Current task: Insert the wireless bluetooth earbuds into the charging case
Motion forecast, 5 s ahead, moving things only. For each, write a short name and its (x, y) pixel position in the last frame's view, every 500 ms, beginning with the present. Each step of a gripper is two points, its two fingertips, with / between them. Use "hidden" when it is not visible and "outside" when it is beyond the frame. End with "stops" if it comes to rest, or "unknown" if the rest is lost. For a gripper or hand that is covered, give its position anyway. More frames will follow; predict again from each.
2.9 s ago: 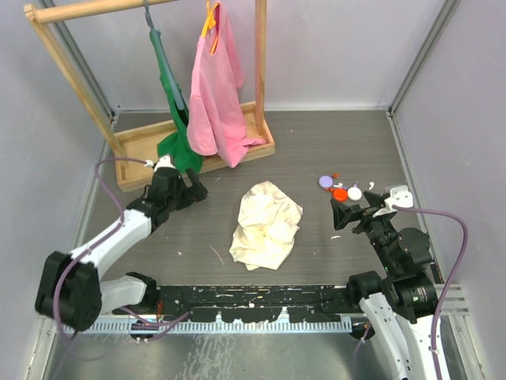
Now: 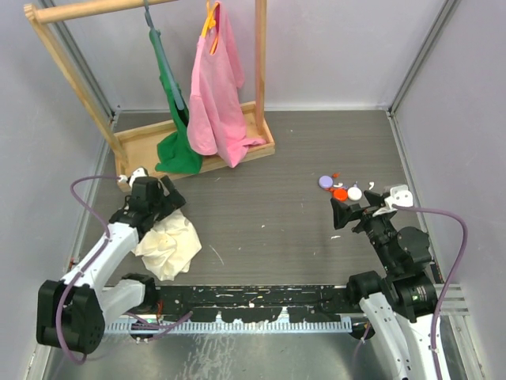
robot's left gripper: (160, 214)/(182, 199) (154, 201)/(179, 191) (150, 198)/(179, 201) (157, 203)/(186, 210) (157, 203)/(186, 210) (158, 203)/(187, 210) (158, 203)/(187, 210) (158, 203)/(187, 210) (159, 203)/(187, 210) (163, 204)/(191, 213) (180, 211)/(204, 216)
robot's right gripper: (333, 197)/(363, 190) (326, 194)/(355, 191) (318, 191)/(345, 194) (321, 186)/(346, 190) (325, 187)/(349, 193) (319, 190)/(342, 195) (326, 186)/(348, 190) (327, 191)/(345, 193) (328, 194)/(342, 195) (309, 199)/(323, 198) (282, 210)/(294, 202)

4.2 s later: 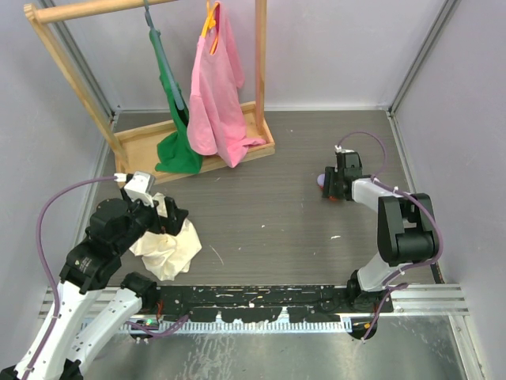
orange charging case: (335, 194) hidden hidden hidden hidden hidden hidden hidden hidden (224, 204) (219, 197)
robot's left gripper: (160, 203)/(188, 211) (167, 206)/(193, 215) (189, 214)/(211, 218) (209, 219)/(224, 218) (223, 219)/(231, 217) (230, 220)/(235, 218) (234, 225)/(238, 223) (234, 226)/(236, 226) (229, 216)/(231, 216) (219, 204)/(222, 206) (217, 199)/(218, 201)
robot's right gripper: (326, 194)/(341, 195) (297, 203)/(311, 199) (271, 214)/(283, 203) (251, 226)/(256, 210) (241, 230)/(242, 213) (238, 232)/(237, 215) (237, 232)/(236, 214) (238, 233)/(235, 211) (240, 231)/(241, 203) (238, 223)/(249, 200) (228, 208)/(238, 191)

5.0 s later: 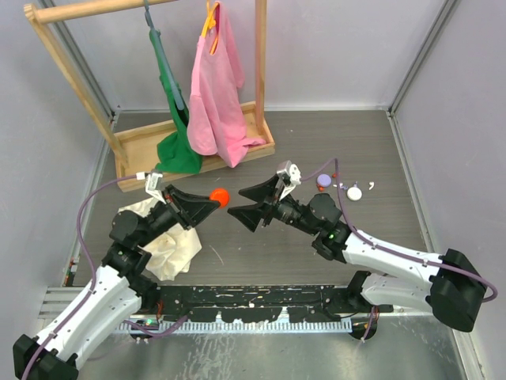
orange charging case: (219, 197) (220, 196) (219, 196) (220, 200) (224, 205) (228, 210) stops
robot's left gripper: (217, 199)/(218, 201) (217, 197)/(218, 199) (217, 197)/(218, 200) (218, 200)/(219, 203) (220, 206)/(223, 215) (225, 207)/(227, 218) (228, 209)/(229, 215) stops
robot's right gripper: (228, 209)/(239, 191) (222, 205)/(227, 192) (223, 200)/(225, 192) (225, 199)/(226, 194) (232, 201)/(233, 195) (235, 210)/(235, 203) (234, 210)/(234, 204) (234, 211)/(235, 201) (233, 214)/(235, 195) (232, 212)/(235, 194) (233, 209)/(238, 190)

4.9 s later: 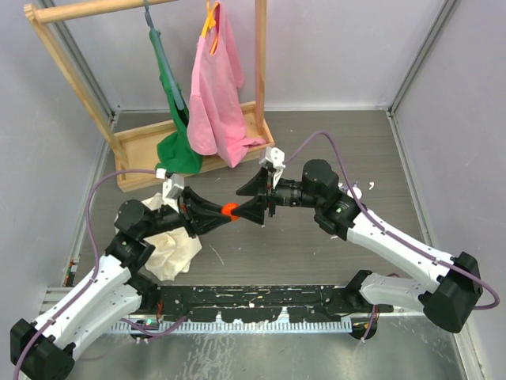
robot's right gripper: (232, 209)/(237, 191) (235, 203)/(241, 185) (241, 194)/(253, 177) (269, 177)/(288, 167) (297, 172)/(317, 169) (310, 185)/(324, 184) (315, 190)/(325, 189) (317, 189)/(323, 188) (304, 194)/(308, 193) (273, 220)/(277, 217) (271, 224)/(278, 217)

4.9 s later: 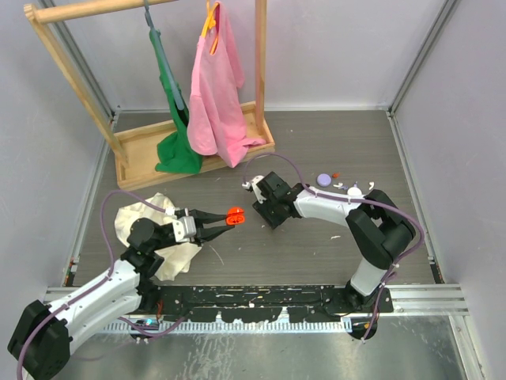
orange charging case: (236, 216) (236, 216) (236, 216) (236, 216) (236, 216) (236, 216) (235, 214) (235, 211) (234, 207) stops
robot's left gripper: (232, 217)/(234, 224) (232, 218)/(234, 224) (232, 218)/(234, 224) (232, 218)/(234, 224) (232, 218)/(234, 224) (232, 218)/(234, 224) (233, 217)/(234, 224) (233, 214)/(235, 221) (230, 209)/(233, 215) stops
robot's right gripper: (271, 224)/(278, 217) (277, 220)/(284, 213) (277, 216)/(288, 208) (268, 215)/(281, 210) (268, 219)/(278, 216) (269, 219)/(275, 217) (268, 217)/(273, 216) (260, 196)/(265, 194) (245, 193)/(251, 191) (232, 205)/(237, 201) (225, 205)/(230, 201)

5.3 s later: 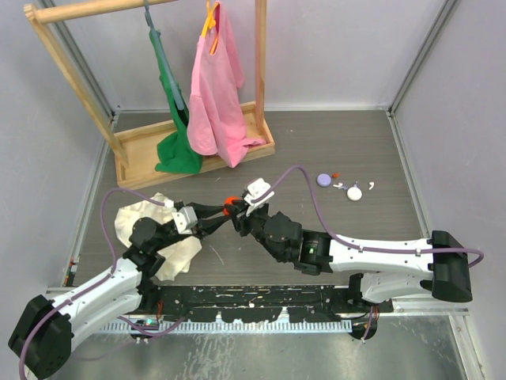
robot's right gripper: (226, 204)/(232, 201) (227, 206)/(232, 203) (224, 211)/(240, 201) (233, 196)/(255, 184) (281, 167)/(303, 163) (315, 168)/(333, 170) (326, 171)/(338, 174) (328, 169)/(337, 171) (330, 174)/(338, 175) (334, 175)/(338, 176) (336, 172)/(340, 173)

